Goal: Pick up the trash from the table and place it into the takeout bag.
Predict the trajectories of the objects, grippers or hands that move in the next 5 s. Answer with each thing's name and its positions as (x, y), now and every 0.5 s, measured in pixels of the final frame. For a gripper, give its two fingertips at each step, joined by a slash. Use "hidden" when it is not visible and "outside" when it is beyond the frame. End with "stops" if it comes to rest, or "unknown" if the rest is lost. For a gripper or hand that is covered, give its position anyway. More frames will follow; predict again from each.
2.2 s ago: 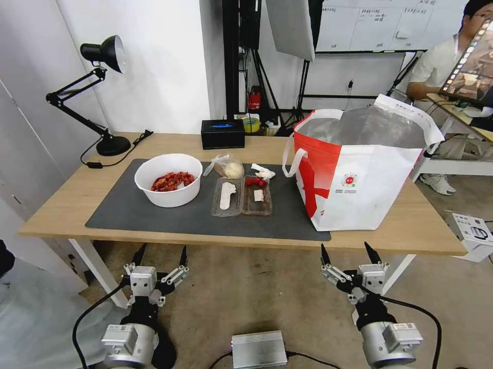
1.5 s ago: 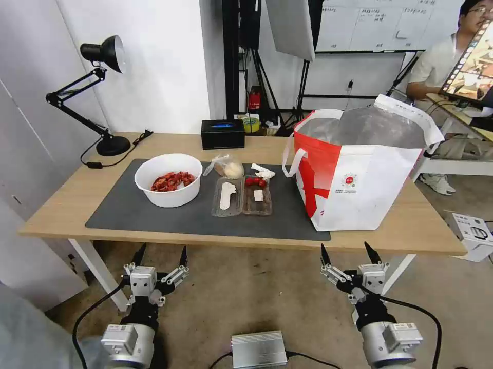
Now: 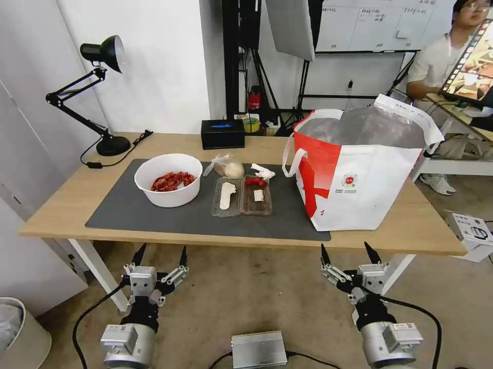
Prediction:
robot's left gripper: (144, 246)/(185, 248) (144, 246)/(185, 248) (144, 246)/(186, 247) (158, 235)/(192, 235) (165, 220)/(195, 219) (172, 213)/(200, 209) (193, 209)/(216, 199) (228, 210)/(247, 191) (228, 221)/(246, 199) (231, 222)/(247, 199) (233, 221)/(248, 198)
robot's right gripper: (365, 245)/(323, 247) (365, 245)/(323, 247) (365, 245)/(323, 247) (403, 242)/(362, 238) (406, 235)/(365, 231) (407, 236)/(365, 232) (408, 237)/(366, 234) (409, 239)/(367, 235) stops

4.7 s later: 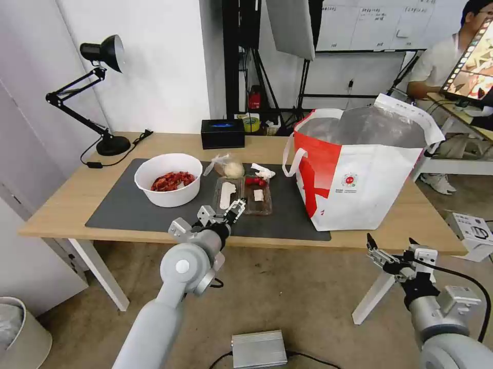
clear plastic clamshell container: (242, 197) (242, 197) (242, 197) (242, 196) (244, 193) (250, 191) (255, 192) stops
robot's left gripper: (232, 222)/(247, 198) (233, 221)/(248, 198) (231, 220)/(245, 197) (229, 217)/(243, 194) (230, 209)/(245, 187) (232, 199)/(248, 180) (242, 197)/(263, 189) (230, 187)/(252, 190) (244, 182)/(251, 185) (254, 186)/(254, 186) (259, 187)/(259, 187)
robot's right gripper: (410, 241)/(369, 236) (411, 242)/(369, 237) (410, 243)/(369, 237) (411, 244)/(369, 238) (410, 245)/(369, 239) (410, 245)/(369, 239) (410, 246)/(369, 240) (403, 245)/(363, 238) (384, 237)/(351, 227) (360, 230)/(333, 217) (341, 216)/(320, 201)

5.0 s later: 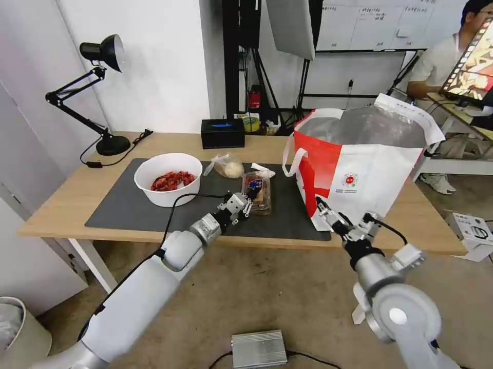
robot's left gripper: (259, 187)/(259, 187) (261, 195)/(261, 195) (264, 203)/(265, 204) (265, 204)/(265, 204) (263, 203)/(263, 203) (263, 207)/(263, 207) (263, 206)/(263, 207) (263, 206)/(263, 206) (260, 203)/(262, 205) (231, 195)/(247, 207) (196, 199)/(224, 214)
robot's right gripper: (341, 216)/(320, 201) (315, 211)/(296, 196) (297, 197)/(282, 179) (291, 196)/(276, 178) (278, 200)/(264, 182) (275, 202)/(261, 184) (272, 202)/(261, 190) (268, 198)/(266, 195) (269, 196)/(269, 196) (264, 194)/(264, 194) (262, 191)/(261, 191)

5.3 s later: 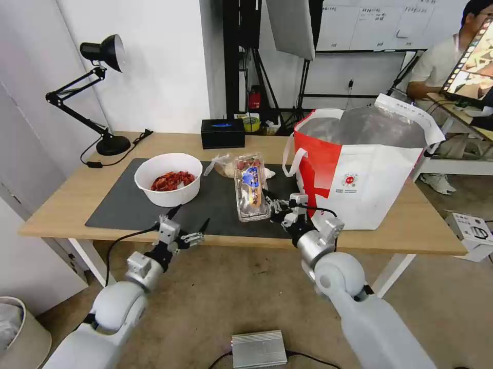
clear plastic clamshell container: (251, 188) (297, 156) (344, 125) (403, 90) (420, 86) (403, 96) (374, 105) (356, 122) (357, 132) hidden hidden
robot's left gripper: (179, 206)/(209, 220) (167, 211)/(199, 223) (168, 212)/(200, 225) (166, 211)/(199, 224) (167, 212)/(199, 225) (166, 214)/(198, 226) (166, 215)/(197, 227) (164, 215)/(196, 227) (164, 214)/(196, 226) (162, 213)/(194, 224) (158, 215)/(190, 224)
robot's right gripper: (264, 191)/(264, 191) (292, 182)/(292, 182) (355, 142)/(354, 142) (425, 103)/(425, 103) (441, 96)/(441, 96) (420, 104)/(420, 104) (380, 114)/(380, 114) (373, 124)/(373, 123) (376, 130)/(375, 111) (365, 124)/(349, 104) (349, 167)/(316, 164)

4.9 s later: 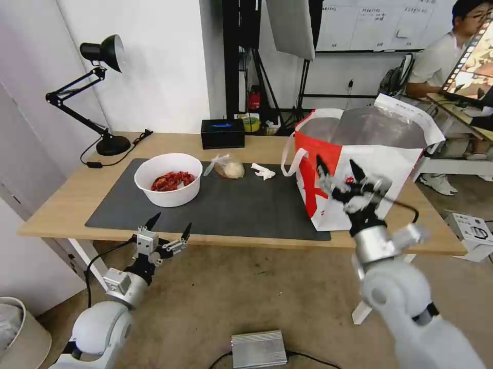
robot's left gripper: (159, 215)/(191, 224) (154, 220)/(186, 226) stops
robot's right gripper: (350, 159)/(319, 155) (344, 196)/(310, 197) (331, 218)/(296, 220) (320, 226)/(287, 228) (304, 218)/(272, 221) (285, 196)/(256, 200) (274, 182)/(246, 186) (267, 167)/(240, 170) (272, 157)/(244, 158) (277, 154)/(250, 152) (272, 157)/(246, 154)

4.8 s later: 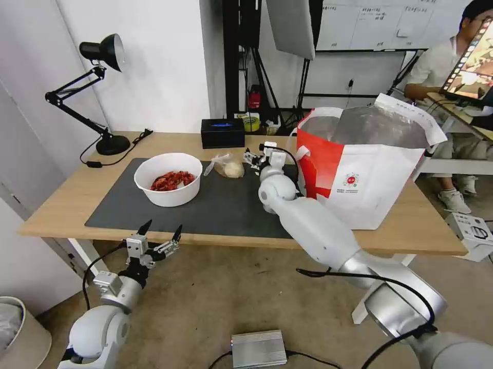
crumpled white tissue: (263, 171) (263, 171) (263, 171) (263, 170) (264, 169) (264, 167) (263, 164) (267, 161) (273, 158) (285, 155) (344, 124)
robot's left gripper: (150, 222)/(182, 226) (151, 224)/(182, 228) (153, 225)/(184, 230) (154, 227)/(185, 232) stops
robot's right gripper: (273, 152)/(247, 149) (273, 165)/(248, 163) (277, 170)/(252, 168) (274, 173)/(255, 171) (268, 175)/(263, 175) (266, 175)/(266, 175) (265, 165)/(265, 165) (257, 162)/(257, 162) (252, 157)/(252, 157) (281, 152)/(281, 152) (333, 131)/(333, 131)

